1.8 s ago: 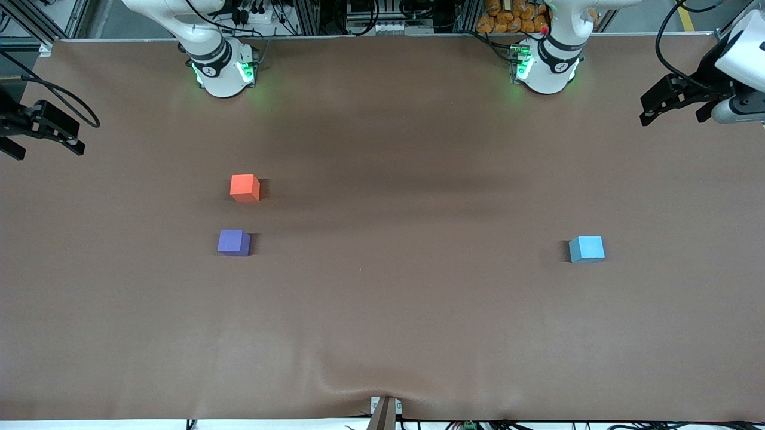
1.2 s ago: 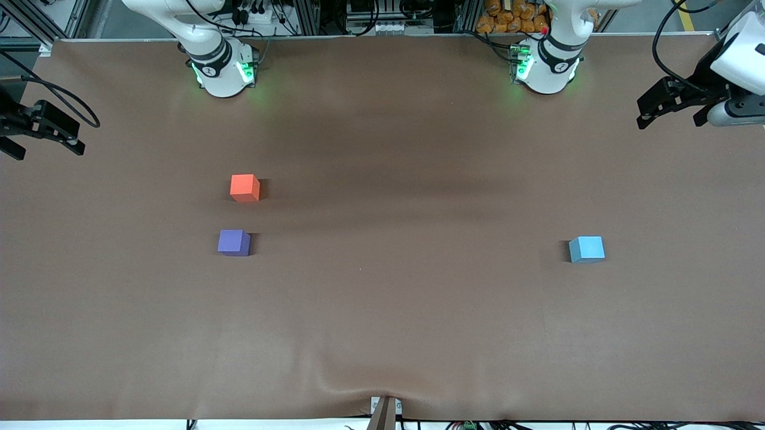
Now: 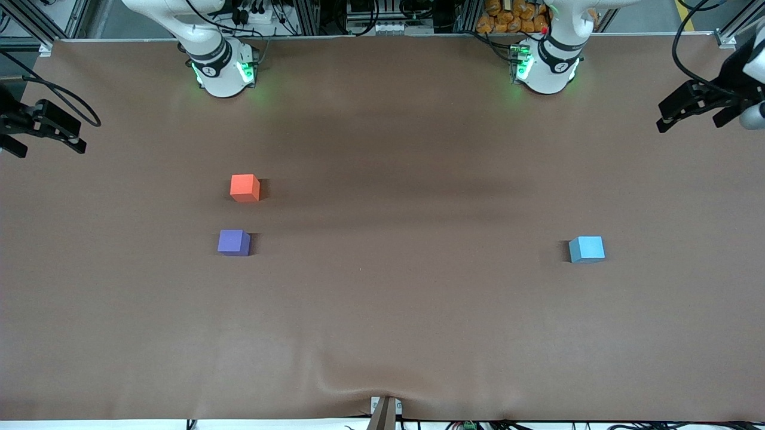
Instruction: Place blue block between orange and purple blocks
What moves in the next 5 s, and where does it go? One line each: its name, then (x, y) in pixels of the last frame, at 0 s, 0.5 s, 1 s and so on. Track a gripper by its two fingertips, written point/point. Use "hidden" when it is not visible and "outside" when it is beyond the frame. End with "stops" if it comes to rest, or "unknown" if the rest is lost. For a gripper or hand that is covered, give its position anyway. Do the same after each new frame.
light blue block: (587, 250) (587, 250) (587, 250) (587, 250) (587, 250) (587, 250) (587, 250) (587, 250) (585, 250) (577, 253) (508, 236)
robot's left gripper: (662, 128)/(714, 123) (667, 128)/(719, 123) (657, 143)/(707, 138) (632, 182)/(677, 178) (610, 211)/(652, 209) (588, 237)/(625, 235) (576, 242)/(609, 240) (577, 248)/(610, 247) (575, 249)/(606, 248) (572, 251)/(593, 251) (505, 234)/(527, 238)

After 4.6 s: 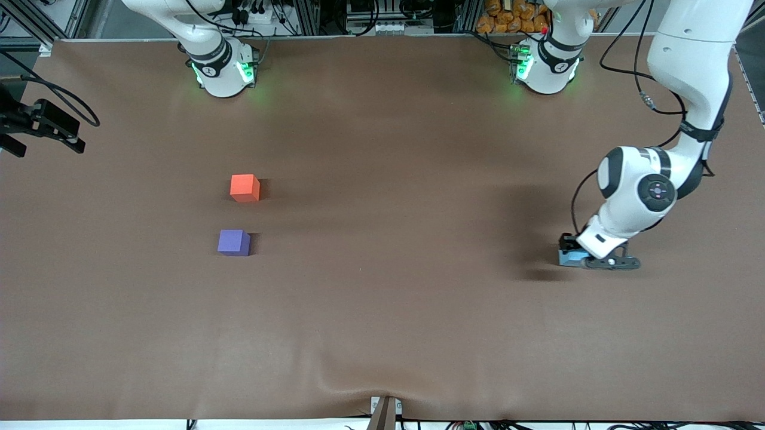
light blue block: (575, 253) (492, 232) (409, 211) (345, 194) stops
robot's left gripper: (564, 251)/(585, 252) (484, 227)/(507, 233) (369, 193)/(389, 201) (334, 183)/(351, 192) (322, 178)/(350, 191) (394, 180)/(435, 187) (520, 181)/(571, 182) (597, 173)/(650, 168) (651, 176)/(706, 170) (657, 172)/(713, 166) (670, 172)/(726, 167)
robot's right gripper: (27, 153)/(82, 149) (26, 152)/(81, 149) (26, 153)/(81, 149) (26, 153)/(81, 149) (26, 152)/(81, 149) (33, 156)/(87, 152) (80, 191)/(127, 186) (122, 192)/(162, 199) (203, 193)/(238, 209) (285, 195)/(314, 214) (317, 194)/(343, 213)

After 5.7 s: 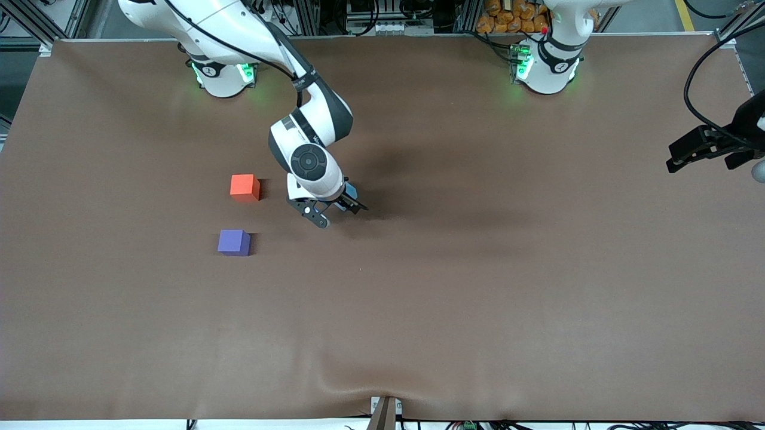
light blue block: (342, 193) (340, 196) (335, 198) (280, 208) (255, 215) (246, 215) (242, 213) stops
robot's left gripper: (672, 168)/(725, 164) (665, 164)/(719, 161) (672, 160)/(726, 156) (670, 157)/(725, 153) (668, 156)/(724, 153) (667, 156)/(722, 153) (662, 156)/(717, 153) (658, 155)/(713, 153) stops
robot's right gripper: (327, 189)/(351, 207) (331, 188)/(351, 203) (327, 192)/(344, 201) (264, 210)/(284, 211) (233, 220)/(254, 220) (232, 215)/(252, 215) (228, 215)/(248, 214) (227, 215)/(247, 215) (224, 217)/(245, 216) (218, 217)/(250, 218) (216, 220)/(252, 218)

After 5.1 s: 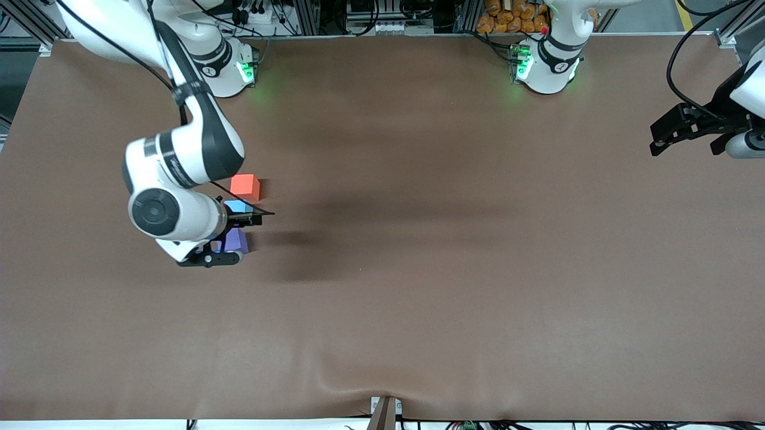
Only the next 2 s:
robot's left gripper: (655, 151)/(710, 150) (653, 152)/(709, 150) (652, 152)/(707, 150) (652, 151)/(707, 150) (640, 140)/(695, 140)
robot's right gripper: (216, 222)/(253, 221) (148, 224)/(195, 226) (53, 174)/(105, 180) (39, 146)/(90, 152) (42, 137)/(94, 142)

